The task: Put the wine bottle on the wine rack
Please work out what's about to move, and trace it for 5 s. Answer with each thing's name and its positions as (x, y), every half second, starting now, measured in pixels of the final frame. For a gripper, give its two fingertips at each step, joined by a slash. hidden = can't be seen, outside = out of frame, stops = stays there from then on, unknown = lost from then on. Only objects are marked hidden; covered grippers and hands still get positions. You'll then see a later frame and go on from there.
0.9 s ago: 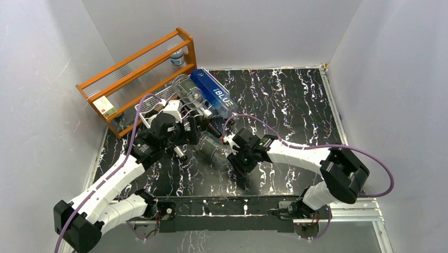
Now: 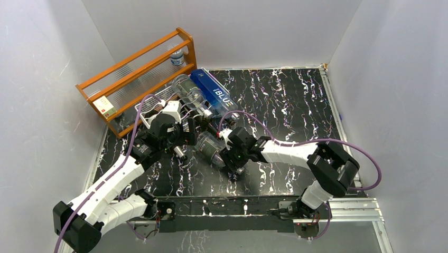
clear glass wine bottle with dark label: (214, 152) (214, 152) (217, 152) (222, 152) (219, 146) (206, 133) (178, 108) (173, 105) (170, 103) stops
robot's left gripper: (176, 132)/(197, 133) (176, 132)/(197, 133) (175, 130)/(196, 132) (173, 128)/(194, 129) (164, 120)/(187, 121) (142, 114)/(166, 113) (124, 115)/(150, 114) (117, 120)/(143, 119) (118, 121)/(145, 120) (118, 122)/(145, 121) (128, 122)/(153, 123)
robot's right gripper: (227, 169)/(235, 162) (228, 168)/(232, 164) (233, 170)/(237, 165) (241, 174)/(246, 169) (238, 169)/(243, 164) (214, 148)/(219, 144) (184, 126)/(190, 123) (181, 126)/(187, 124) (177, 123)/(184, 121) (171, 121)/(187, 115) (187, 112)/(206, 105)

